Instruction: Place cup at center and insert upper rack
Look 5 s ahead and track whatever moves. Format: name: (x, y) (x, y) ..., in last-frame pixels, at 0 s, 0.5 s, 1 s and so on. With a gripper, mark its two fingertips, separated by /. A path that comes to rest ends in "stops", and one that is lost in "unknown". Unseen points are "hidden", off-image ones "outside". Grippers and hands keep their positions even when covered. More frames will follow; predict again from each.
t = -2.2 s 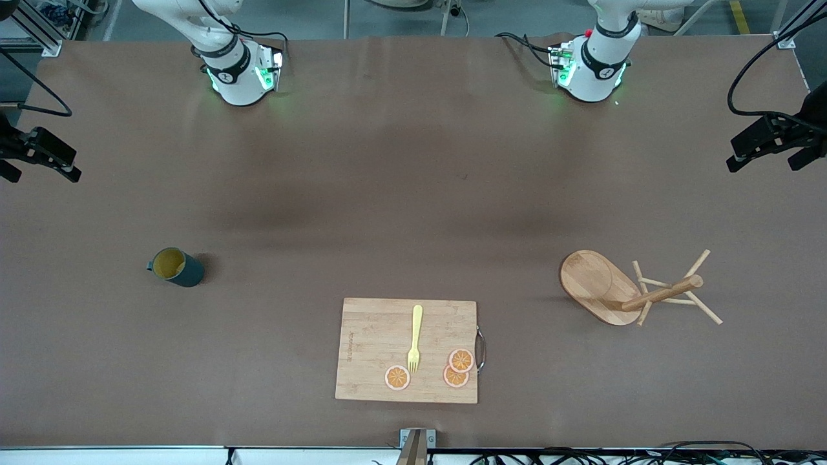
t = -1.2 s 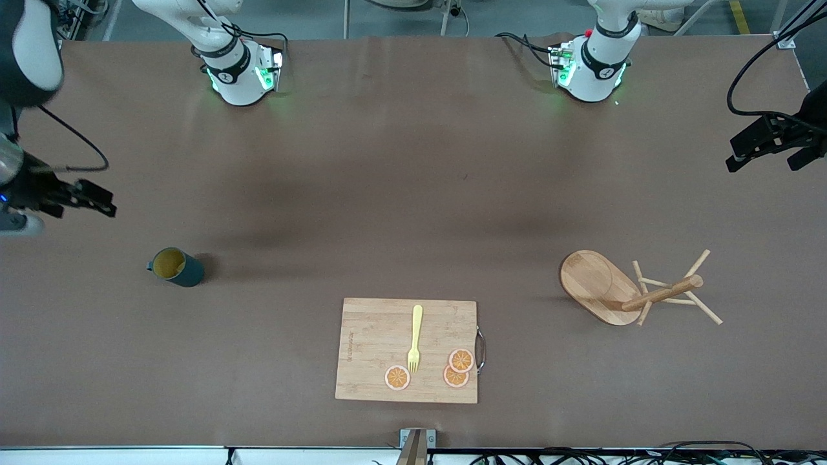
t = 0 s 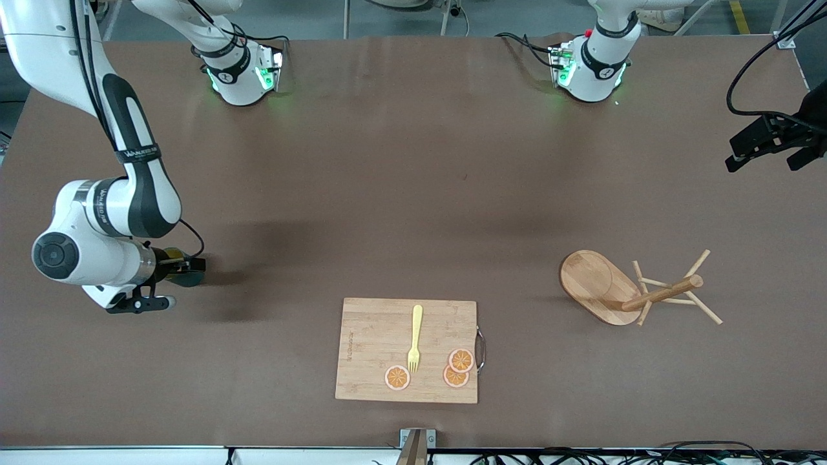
teal mug with yellow interior: (177, 267) (177, 267) (182, 269) (189, 271) (216, 268) hidden hidden (437, 205) stops
robot's left gripper: (730, 168)/(787, 166) (730, 168)/(787, 166) (730, 168)/(787, 166) (730, 168)/(787, 166) (730, 168)/(787, 166) (730, 168)/(787, 166) (726, 168)/(783, 167) (644, 171)/(699, 176) (575, 181)/(625, 185) (548, 196)/(596, 199) (513, 210)/(557, 210)
robot's right gripper: (163, 269)/(200, 267) (168, 267)/(203, 265) (186, 265)/(206, 264) (197, 266)/(199, 266) (222, 262)/(224, 261) (340, 248)/(342, 247) (415, 220)/(417, 219) (449, 191)/(451, 191) (450, 197)/(466, 193) (426, 187)/(464, 179) (268, 231)/(317, 232)

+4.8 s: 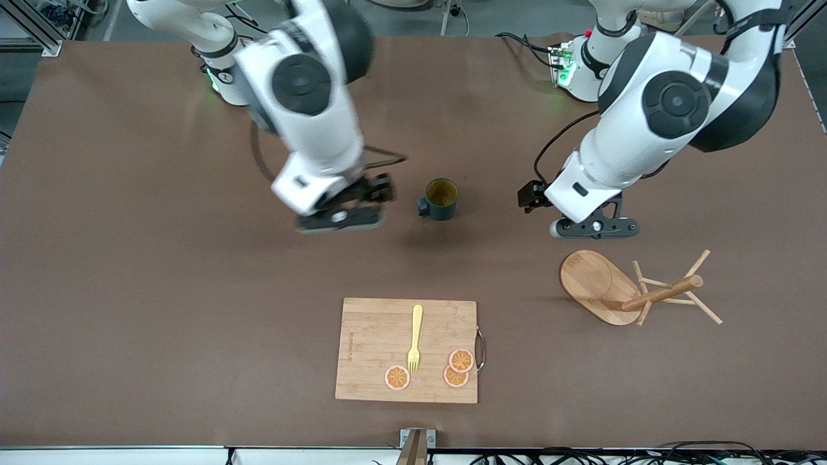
robot's left gripper: (527, 209)/(572, 209) (469, 187)/(512, 185) (402, 153)/(443, 147) (391, 152)/(429, 141) (385, 157)/(422, 146) (382, 159)/(417, 149) (378, 164)/(414, 152) (376, 177)/(408, 165) (378, 184)/(409, 172) (388, 188)/(418, 175) (391, 194)/(420, 181)
robot's right gripper: (332, 210)/(378, 206) (165, 251)/(214, 263) (11, 230)/(66, 242) outside/(47, 219) outside/(47, 213) (21, 193)/(72, 199) (30, 192)/(81, 196) (28, 189)/(80, 190) (21, 186)/(74, 188) stops

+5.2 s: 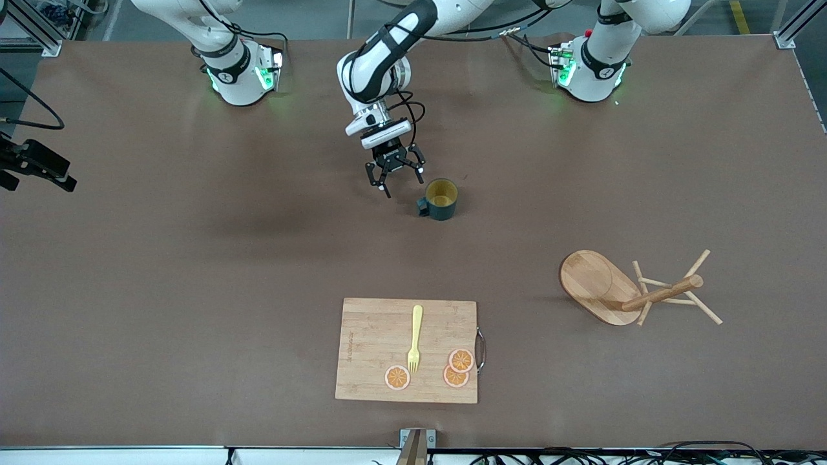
robot's left gripper: (391, 197)/(421, 184) (387, 200)/(418, 189) (392, 205)/(422, 193) (394, 213)/(424, 201) (393, 216)/(422, 204) (395, 221)/(424, 208) (398, 224)/(424, 213) (406, 226)/(419, 220) (412, 225)/(414, 224) (406, 227)/(408, 226) (406, 225)/(407, 224)

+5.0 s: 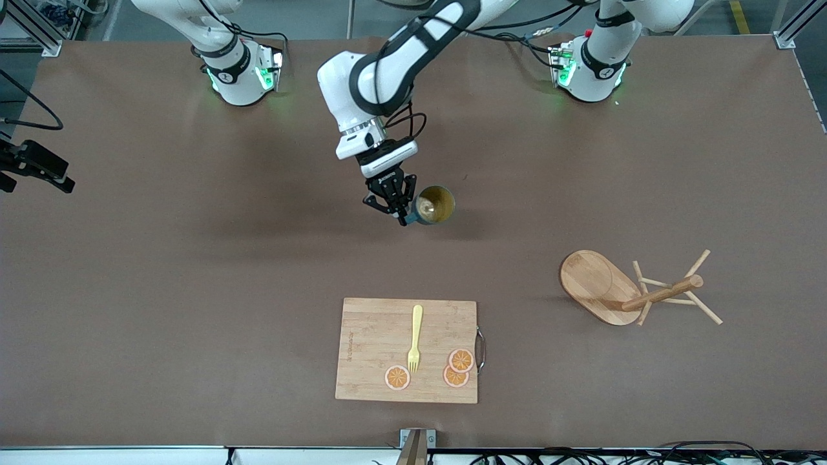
teal mug with yellow interior: (433, 205) (472, 210) (509, 213) (537, 206) (567, 214) (587, 225) (599, 240) (610, 254) (622, 266) (631, 272) (638, 275)
robot's left gripper: (405, 225)/(406, 224) (432, 227)/(434, 226) (468, 226)/(469, 224) (517, 229)/(518, 227) (556, 239)/(557, 237) (577, 248)/(577, 246) (600, 268)/(599, 266) (610, 285)/(610, 282) (622, 295)/(622, 293) (633, 300)/(632, 298) (641, 303)/(641, 301)

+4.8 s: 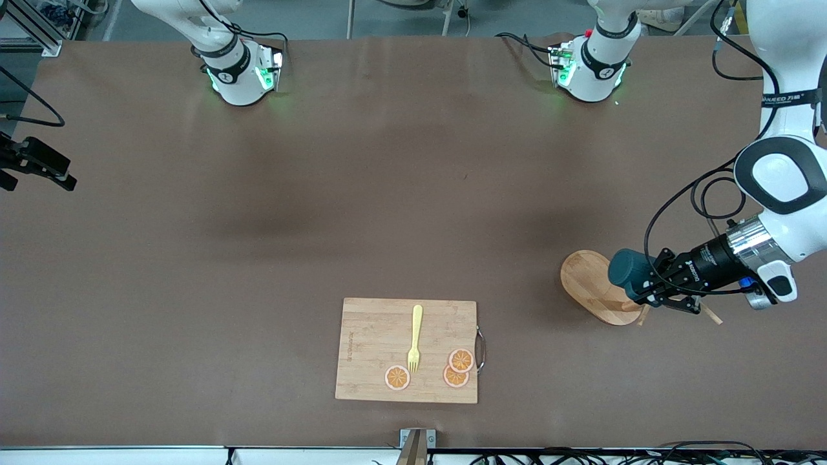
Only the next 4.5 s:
robot's left gripper: (638, 302)/(637, 300) (643, 304)/(641, 301) (656, 321)/(645, 288) (679, 313)/(666, 274) (703, 254)/(715, 222) (697, 209)/(741, 194) (699, 192)/(753, 190) (720, 189)/(777, 187) (744, 165)/(803, 164) (738, 161)/(796, 161)
robot's right gripper: (16, 186)/(71, 186) (18, 186)/(73, 186) (18, 186)/(73, 186) (18, 188)/(73, 188) (16, 191)/(72, 191) (18, 189)/(74, 189) (18, 189)/(74, 188) (27, 195)/(81, 195) (29, 202)/(82, 203) (26, 204)/(80, 204)

